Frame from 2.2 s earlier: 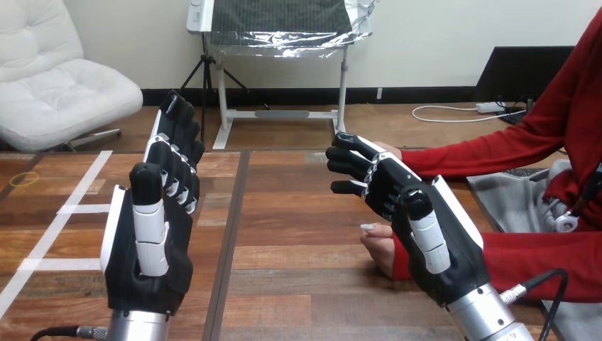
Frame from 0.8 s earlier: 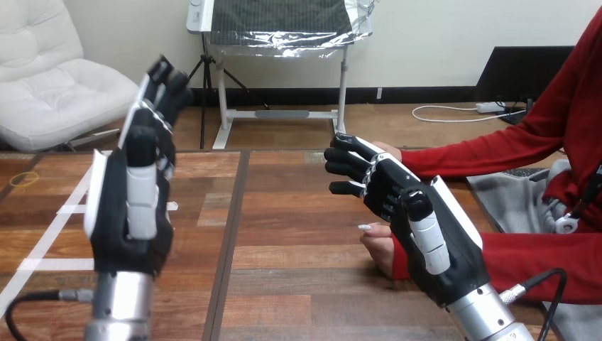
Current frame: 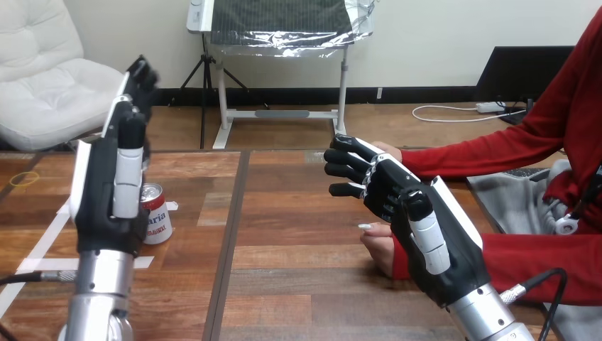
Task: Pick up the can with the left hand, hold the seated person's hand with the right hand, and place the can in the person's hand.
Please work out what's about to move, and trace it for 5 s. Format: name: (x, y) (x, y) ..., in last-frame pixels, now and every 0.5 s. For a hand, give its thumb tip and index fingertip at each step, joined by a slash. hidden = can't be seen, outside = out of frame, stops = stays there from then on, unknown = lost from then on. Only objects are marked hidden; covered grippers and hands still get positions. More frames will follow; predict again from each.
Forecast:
left robot hand: (133, 117)/(142, 58) (159, 135)/(137, 65) (186, 154)/(131, 72) (207, 171)/(127, 80) (206, 182)/(129, 96) (205, 187)/(133, 107) (204, 191)/(136, 118) (202, 191)/(136, 120) (200, 190)/(136, 121) stops

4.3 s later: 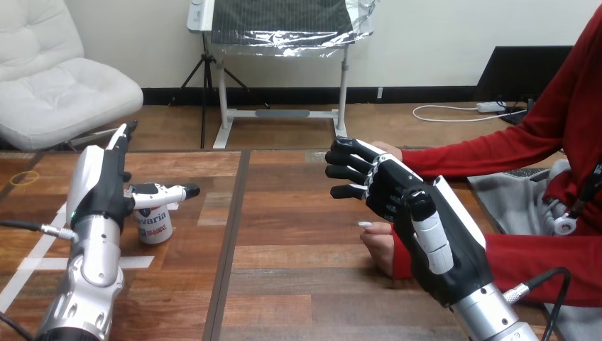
left robot hand: (198, 190)/(135, 122) (198, 190)/(135, 125) (198, 189)/(134, 127) (198, 188)/(134, 129) (202, 190)/(139, 132) (206, 192)/(144, 134) (208, 194)/(148, 137) (203, 197)/(145, 142) (197, 202)/(140, 149) (193, 209)/(140, 157) (191, 214)/(143, 164)

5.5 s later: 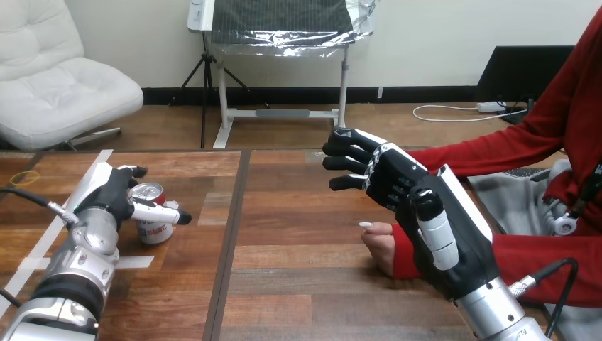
red and white drink can: (152, 214) (152, 214) (154, 215) (156, 216) (158, 218) (160, 219) (162, 221) (163, 221) (163, 221) (163, 220) (167, 211)
left robot hand: (189, 219)/(146, 170) (188, 221)/(148, 174) (187, 223)/(153, 178) (186, 223)/(157, 182) (185, 222)/(160, 185) (184, 221)/(162, 188) (184, 219)/(163, 191) (183, 218)/(162, 191) (184, 219)/(162, 192) (184, 218)/(162, 192) (187, 209)/(164, 183)
right robot hand: (423, 192)/(331, 134) (423, 192)/(331, 134) (424, 192)/(331, 133) (425, 192)/(331, 131) (426, 192)/(331, 131) (426, 193)/(332, 132) (426, 195)/(333, 134) (426, 195)/(333, 134) (426, 195)/(333, 135) (424, 195)/(333, 135) (409, 199)/(337, 141)

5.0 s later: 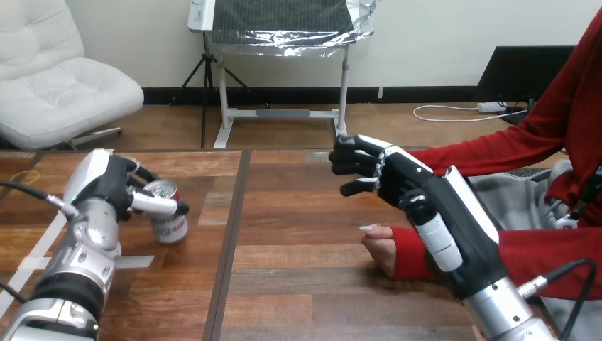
red and white drink can: (167, 211) (177, 191) (189, 188) (193, 201) (197, 209) (203, 198) (204, 178) (201, 169) stops
left robot hand: (187, 209)/(164, 183) (198, 191)/(174, 162) (211, 190)/(187, 159) (214, 203)/(191, 171) (218, 212)/(196, 179) (224, 202)/(202, 168) (226, 181)/(202, 146) (223, 173)/(200, 137) stops
right robot hand: (409, 199)/(337, 141) (394, 196)/(341, 154) (368, 209)/(351, 158) (364, 222)/(357, 168) (362, 233)/(364, 177) (371, 242)/(370, 183) (388, 241)/(385, 178) (410, 236)/(404, 173) (419, 245)/(409, 182) (426, 255)/(411, 191) (432, 264)/(412, 200)

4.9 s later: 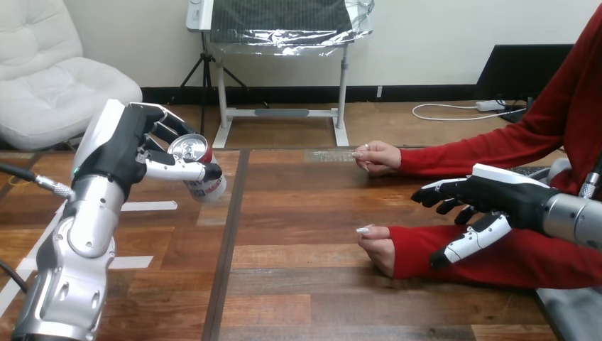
right robot hand: (432, 262)/(413, 198) (431, 270)/(409, 208) (436, 276)/(413, 213) (439, 282)/(418, 218) (441, 289)/(422, 223) (444, 295)/(427, 228) (440, 283)/(428, 216) (437, 276)/(427, 207) (431, 273)/(424, 203) (427, 271)/(422, 203) (426, 268)/(423, 205)
human hand (nearer) on the left: (357, 230)/(363, 242) (357, 230)/(363, 242) (357, 231)/(363, 242) (354, 232)/(362, 243) (352, 233)/(360, 244) (350, 234)/(358, 245) (355, 216)/(362, 228) (356, 198)/(362, 212) (354, 188)/(361, 204) (353, 188)/(359, 204) (350, 193)/(356, 209)

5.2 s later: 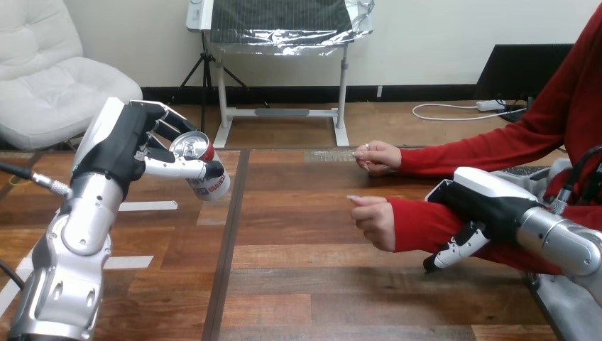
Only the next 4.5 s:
red and white drink can: (201, 166) (201, 166) (201, 166) (203, 166) (210, 167) (223, 169) (249, 171) (276, 175) (292, 177) (299, 179)
left robot hand: (223, 170)/(198, 133) (223, 170)/(198, 133) (223, 170)/(198, 133) (224, 170)/(200, 133) (231, 171)/(208, 135) (243, 173)/(223, 137) (268, 176)/(250, 140) (295, 180)/(277, 144) (310, 182)/(293, 147) (318, 184)/(301, 149)
right robot hand: (426, 268)/(423, 205) (422, 262)/(423, 207) (420, 260)/(423, 207) (419, 256)/(422, 204) (411, 251)/(416, 201) (400, 249)/(409, 201) (385, 247)/(394, 198) (372, 245)/(382, 196) (362, 245)/(374, 196) (357, 245)/(368, 196)
human hand (nearer) on the left: (348, 197)/(355, 213) (347, 201)/(354, 215) (346, 202)/(353, 215) (347, 197)/(353, 210) (343, 191)/(348, 204) (334, 191)/(337, 204) (321, 183)/(309, 207) (317, 166)/(285, 207) (315, 159)/(276, 204) (313, 164)/(279, 201)

